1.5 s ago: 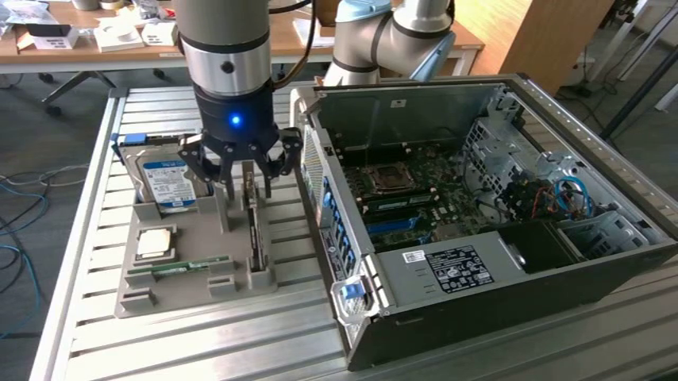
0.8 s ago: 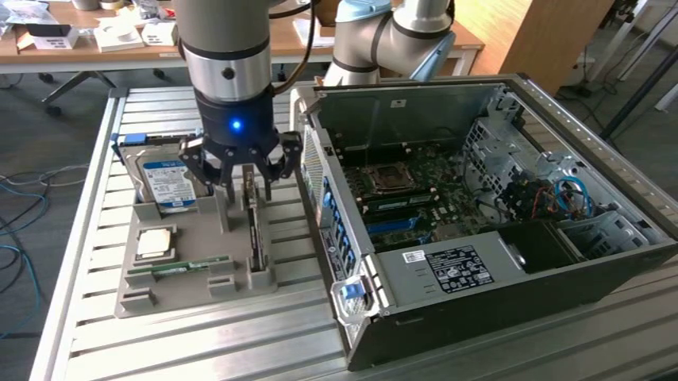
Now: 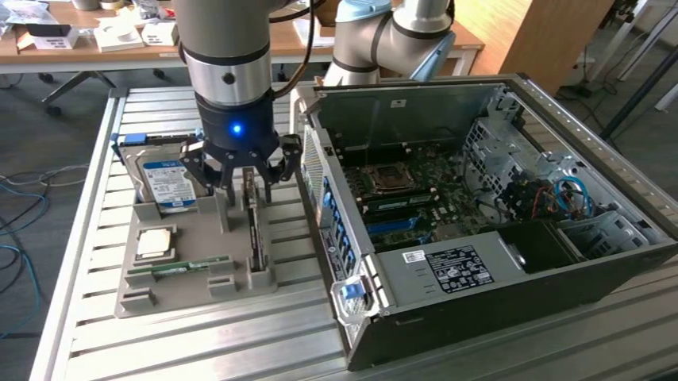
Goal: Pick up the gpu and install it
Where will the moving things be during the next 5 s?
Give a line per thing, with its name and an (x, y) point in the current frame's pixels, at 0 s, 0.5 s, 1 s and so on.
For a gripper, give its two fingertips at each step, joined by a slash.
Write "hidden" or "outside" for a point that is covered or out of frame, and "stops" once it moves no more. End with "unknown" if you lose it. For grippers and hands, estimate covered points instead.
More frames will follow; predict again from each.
gripper: (268, 199)/(235, 202) (268, 199)/(236, 202) (268, 200)/(236, 203) (268, 202)/(236, 205) (268, 204)/(236, 208) (268, 207)/(237, 210) (268, 209)/(237, 212) (269, 212)/(238, 215) stops

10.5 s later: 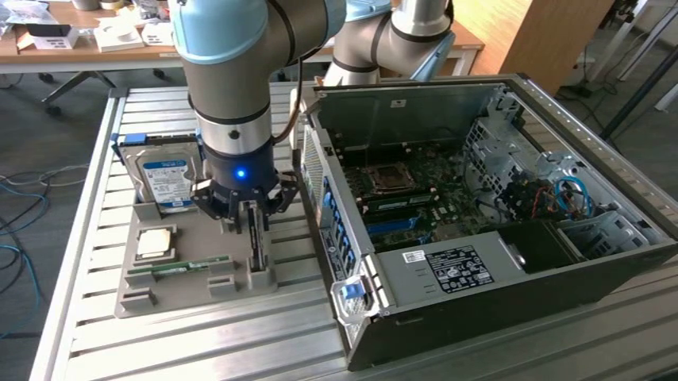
graphics card: (253, 220) (253, 220) (253, 220) (253, 220) (253, 219) (253, 218) (252, 217) (252, 215) (251, 210) (250, 204) (250, 195)
gripper: (266, 227)/(242, 230) (266, 227)/(242, 230) (260, 228)/(249, 230) (260, 228)/(248, 230) (260, 228)/(249, 230) (260, 227)/(248, 229) (260, 224)/(248, 225) (259, 219)/(247, 221) (258, 214)/(247, 215) (258, 207)/(246, 209) (257, 200)/(245, 201)

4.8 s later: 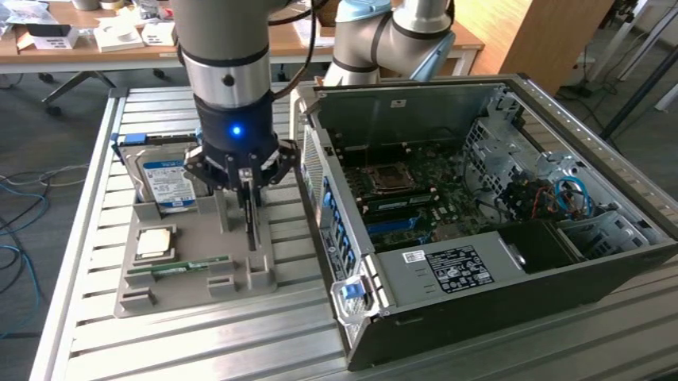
graphics card: (250, 198) (249, 191) (249, 184) (248, 177) (247, 168) (247, 159) (246, 150) (246, 141) (245, 132) (244, 122) (244, 113)
gripper: (258, 203)/(245, 204) (257, 196)/(244, 197) (256, 188)/(243, 190) (256, 181)/(243, 182) (255, 173)/(242, 174) (255, 164)/(241, 166) (254, 156)/(240, 157) (254, 147)/(239, 148) (253, 137)/(238, 138) (253, 125)/(237, 126) (252, 117)/(237, 118)

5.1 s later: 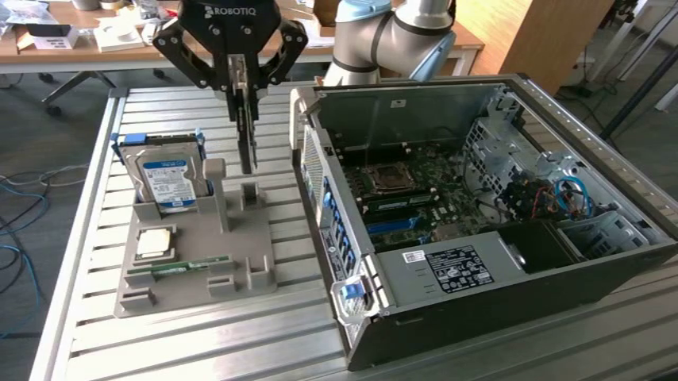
graphics card: (244, 112) (244, 112) (244, 112) (246, 112) (256, 112) (269, 110) (283, 109) (298, 108) (312, 108) (326, 109) (340, 109)
gripper: (252, 117)/(237, 118) (252, 117)/(237, 118) (252, 117)/(237, 118) (255, 117)/(239, 118) (265, 116)/(249, 117) (276, 115)/(261, 116) (288, 114)/(273, 115) (302, 113)/(287, 114) (316, 112)/(302, 112) (330, 110)/(316, 111) (344, 109)/(330, 110)

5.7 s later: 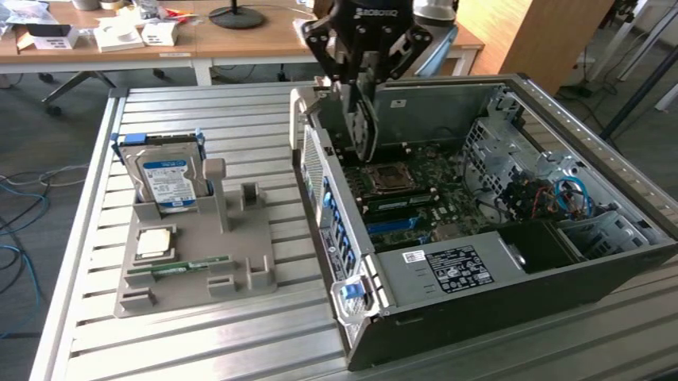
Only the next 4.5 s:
graphics card: (360, 110) (373, 109) (386, 109) (401, 108) (416, 108) (431, 107) (443, 106) (453, 105) (467, 103) (475, 103)
gripper: (363, 108)/(350, 108) (377, 106)/(364, 107) (391, 105)/(378, 106) (406, 104)/(393, 105) (420, 103)/(408, 104) (434, 102)/(422, 102) (447, 101)/(435, 101) (460, 99)/(449, 100) (473, 98)/(462, 99) (485, 97)/(474, 98)

